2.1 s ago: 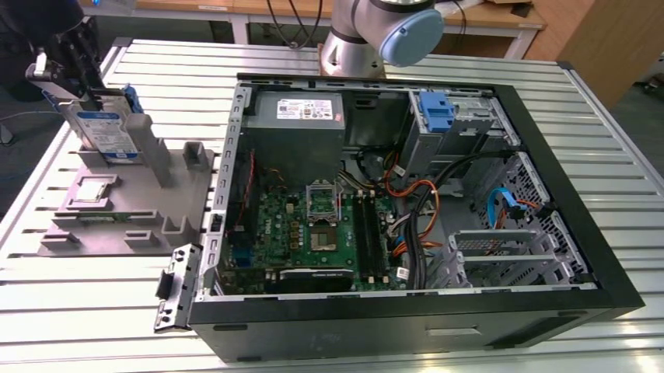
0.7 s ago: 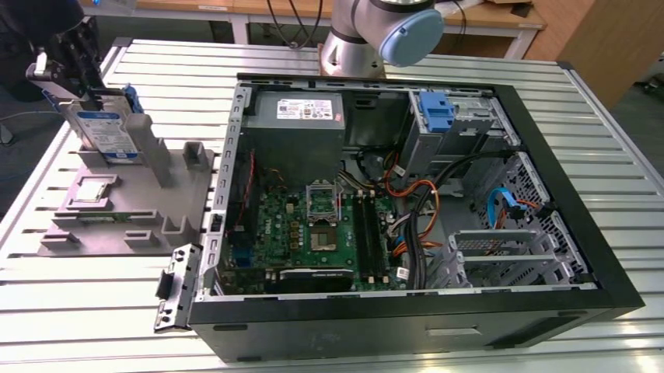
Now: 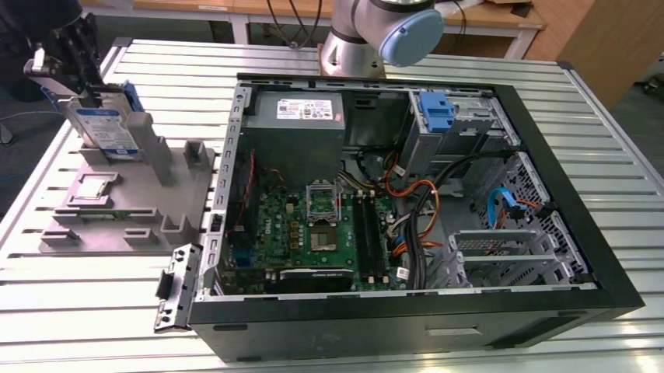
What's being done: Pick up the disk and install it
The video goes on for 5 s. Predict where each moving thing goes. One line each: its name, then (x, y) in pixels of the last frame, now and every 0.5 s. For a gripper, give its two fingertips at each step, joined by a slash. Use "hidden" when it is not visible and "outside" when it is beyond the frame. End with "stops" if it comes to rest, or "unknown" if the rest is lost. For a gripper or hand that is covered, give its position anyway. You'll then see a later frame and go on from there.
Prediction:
hard disk in blue caddy: (106, 123) (105, 122) (105, 121) (105, 121) (104, 120) (104, 120) (104, 119) (103, 118) (102, 115) (100, 111) (97, 106)
gripper: (102, 101)/(96, 113) (101, 99)/(95, 111) (101, 100)/(95, 112) (101, 100)/(95, 112) (100, 98)/(94, 110) (99, 97)/(93, 109) (99, 97)/(93, 109) (99, 96)/(93, 108) (97, 92)/(90, 104) (93, 86)/(87, 99) (90, 80)/(83, 93)

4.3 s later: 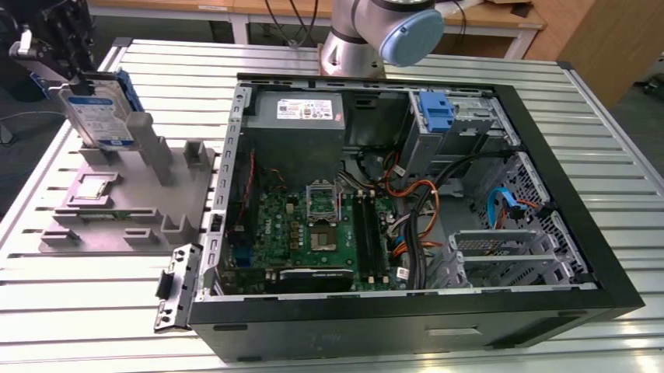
hard disk in blue caddy: (101, 113) (98, 108) (96, 104) (95, 102) (94, 100) (92, 97) (90, 93) (89, 90) stops
gripper: (95, 89)/(88, 101) (91, 83)/(85, 95) (88, 77)/(81, 89) (87, 75)/(80, 87) (87, 75)/(80, 87) (85, 72)/(78, 84) (82, 66)/(75, 78) (80, 63)/(73, 75) stops

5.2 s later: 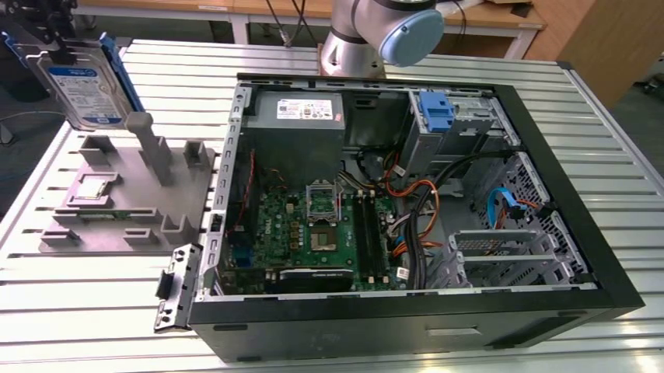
hard disk in blue caddy: (87, 87) (86, 85) (84, 81) (82, 77) (82, 76) (81, 75) stops
gripper: (78, 59)/(71, 71) (77, 56)/(69, 68) (74, 51)/(66, 63) (71, 46)/(63, 58) (71, 46)/(63, 58) stops

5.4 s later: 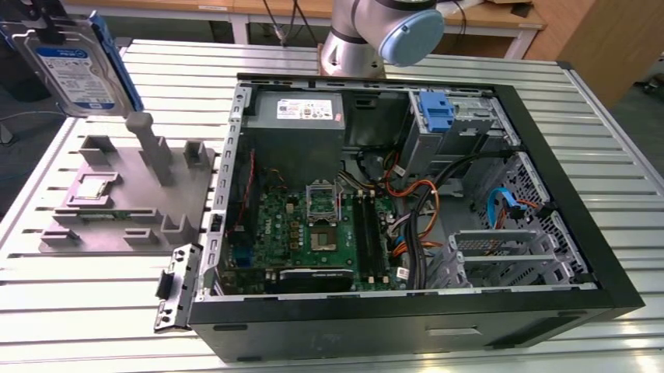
hard disk in blue caddy: (79, 70) (78, 68) (77, 66) (76, 64) (75, 62) (74, 61) (72, 59) (71, 57) (70, 54) (68, 50) (66, 45)
gripper: (68, 40)/(60, 52) (67, 37)/(59, 49) (65, 34)/(57, 46) (63, 31)/(55, 43) (62, 29)/(54, 41) (62, 28)/(54, 40) (62, 27)/(53, 39) (60, 24)/(51, 36) (58, 20)/(49, 32) (55, 15)/(46, 27) (51, 9)/(42, 21)

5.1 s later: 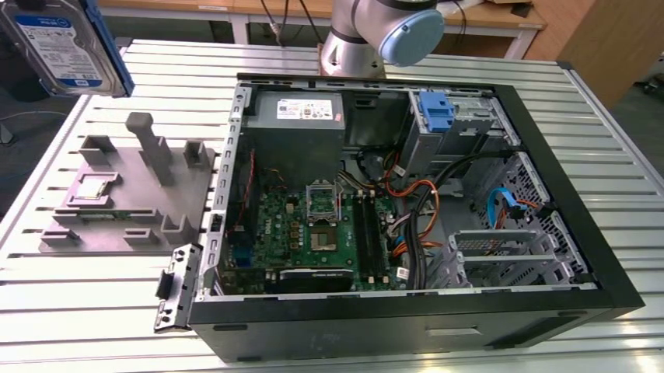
hard disk in blue caddy: (65, 45) (63, 41) (62, 37) (59, 34) (57, 31) stops
gripper: (51, 8)/(41, 20) (48, 3)/(38, 15) outside/(36, 10) outside/(34, 6) outside/(32, 3) outside stops

